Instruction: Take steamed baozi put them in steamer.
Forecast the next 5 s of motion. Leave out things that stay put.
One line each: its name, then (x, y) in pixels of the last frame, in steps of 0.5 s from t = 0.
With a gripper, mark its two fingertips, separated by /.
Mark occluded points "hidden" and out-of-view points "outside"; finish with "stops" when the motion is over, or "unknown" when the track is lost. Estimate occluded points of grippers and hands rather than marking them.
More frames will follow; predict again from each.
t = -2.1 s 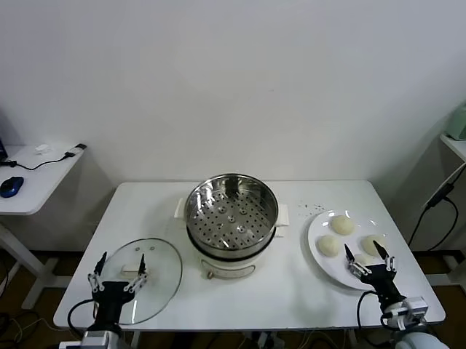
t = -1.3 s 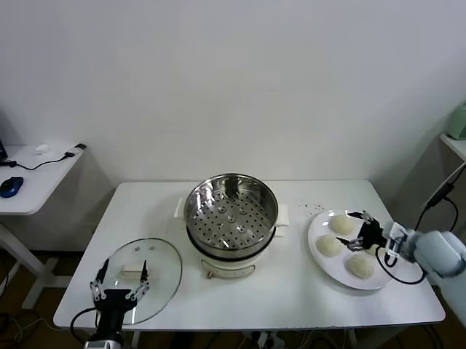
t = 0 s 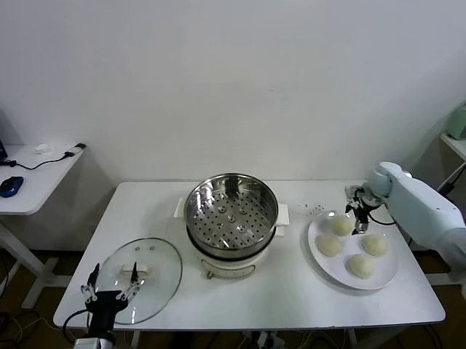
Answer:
white baozi: (342, 225) (339, 225) (339, 223) (333, 199) (278, 181) (243, 177) (236, 191) (232, 200) stops
robot's left gripper: (97, 264)/(133, 263) (96, 266)/(133, 264) (95, 267)/(132, 266) (94, 269)/(130, 268) (93, 272)/(130, 270) (91, 274)/(128, 272) (92, 275)/(129, 273) (94, 275)/(130, 273) (92, 271)/(130, 270) (92, 271)/(129, 270) (90, 275)/(128, 274)
robot's right gripper: (347, 215)/(353, 237) (343, 217)/(349, 236) (344, 216)/(349, 232) (320, 180)/(332, 194) (255, 162)/(275, 167) (224, 187)/(244, 187) (225, 200)/(245, 200) (224, 195)/(249, 196) (255, 161)/(278, 177) (320, 193)/(328, 217) (330, 224)/(336, 247)

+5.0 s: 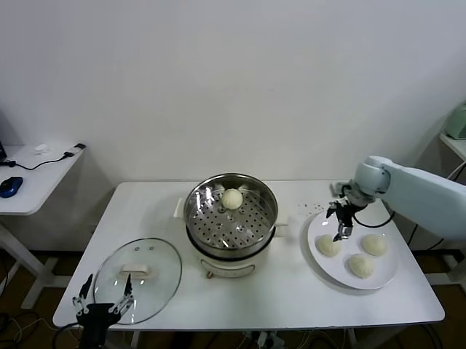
white baozi: (328, 245) (328, 244) (328, 242) (320, 233) (278, 192) (236, 179) (211, 201) (209, 214) (208, 219) stops
robot's left gripper: (90, 275)/(128, 274) (89, 276)/(127, 275) (90, 277)/(127, 276) (90, 276)/(127, 275) (98, 273)/(135, 273) stops
robot's right gripper: (330, 224)/(336, 247) (329, 234)/(334, 257) (330, 238)/(333, 255) (328, 221)/(331, 236) (285, 166)/(286, 182) (226, 177)/(227, 193) (212, 205)/(212, 221) (213, 208)/(214, 231) (224, 195)/(227, 219) (290, 188)/(297, 213) (350, 224)/(360, 250)

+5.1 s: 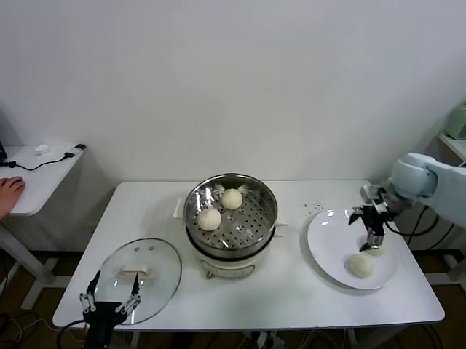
white baozi: (360, 265) (360, 265) (360, 265) (358, 262) (340, 225) (293, 193) (250, 208) (234, 232) (231, 238) stops
robot's right gripper: (357, 231)/(367, 258) (365, 252)/(375, 279) (358, 255)/(366, 280) (359, 258)/(366, 277) (338, 217)/(351, 233) (278, 182)/(298, 189) (236, 212)/(257, 212) (225, 240)/(246, 238) (219, 242)/(247, 240) (230, 207)/(259, 208) (297, 176)/(313, 198)

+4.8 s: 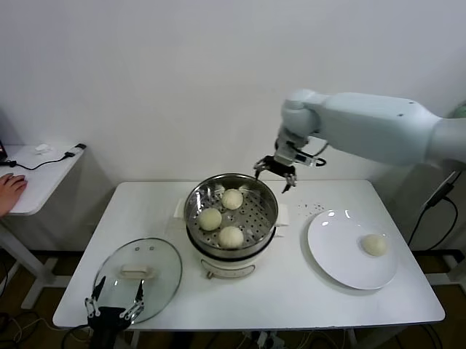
white baozi: (374, 244) (374, 244) (374, 244) (374, 244) (374, 244) (369, 233) (337, 197) (282, 178) (252, 196) (251, 213) (252, 217)
robot's right gripper: (266, 179)/(291, 195) (339, 198)/(347, 223) (375, 228)/(382, 252) (376, 233)/(383, 256) (373, 237)/(379, 257) (374, 236)/(378, 253) (341, 188)/(343, 204) (278, 167)/(280, 184) (253, 193)/(256, 210) (254, 210)/(257, 227) (254, 205)/(258, 228)

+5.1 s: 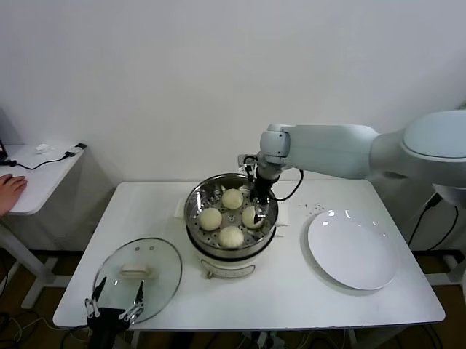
glass lid with white handle: (138, 281) (138, 281) (138, 281) (138, 281) (138, 281) (138, 281) (138, 281) (137, 280) (133, 278) (120, 266) (111, 239)
robot's left gripper: (104, 278)/(140, 281) (103, 273)/(139, 277) (97, 270)/(135, 273) (91, 263)/(129, 272) (114, 254)/(132, 273) (132, 264)/(136, 282) (129, 253)/(133, 270) (131, 247)/(136, 260) (133, 250)/(135, 254) (120, 243)/(121, 244) (98, 210)/(100, 212)
robot's right gripper: (255, 201)/(258, 224) (259, 175)/(261, 200) (272, 157)/(259, 181) (308, 161)/(286, 177) (346, 189)/(321, 198) (370, 207)/(343, 214) (380, 214)/(352, 220) (381, 219)/(353, 226) (380, 221)/(352, 227) (380, 218)/(352, 225) (379, 212)/(352, 220)

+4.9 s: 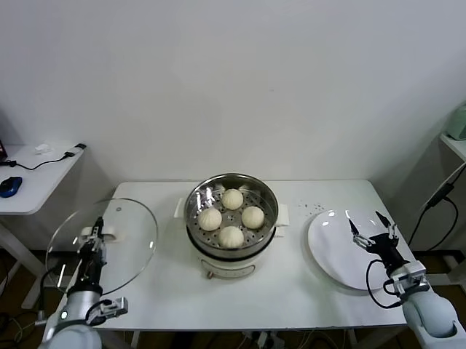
glass lid with white handle: (102, 247) (135, 215) (188, 204) (226, 205) (231, 211) stops
robot's left gripper: (100, 220)/(101, 222) (126, 186)/(127, 188) (182, 172)/(182, 174) (223, 175)/(223, 177) (229, 181)/(230, 183) (229, 182)/(230, 184) (228, 184)/(228, 186) (226, 181)/(227, 193) (208, 185)/(214, 207) (148, 202)/(169, 221) (109, 236)/(143, 241)
robot's right gripper: (380, 213)/(352, 221) (376, 211)/(348, 218) (381, 213)/(354, 220) (388, 216)/(360, 222) (388, 216)/(360, 223) (389, 217)/(361, 223) (389, 217)/(360, 224) (389, 217)/(361, 224) (388, 216)/(360, 223) (383, 218)/(355, 224) (377, 221)/(349, 226)

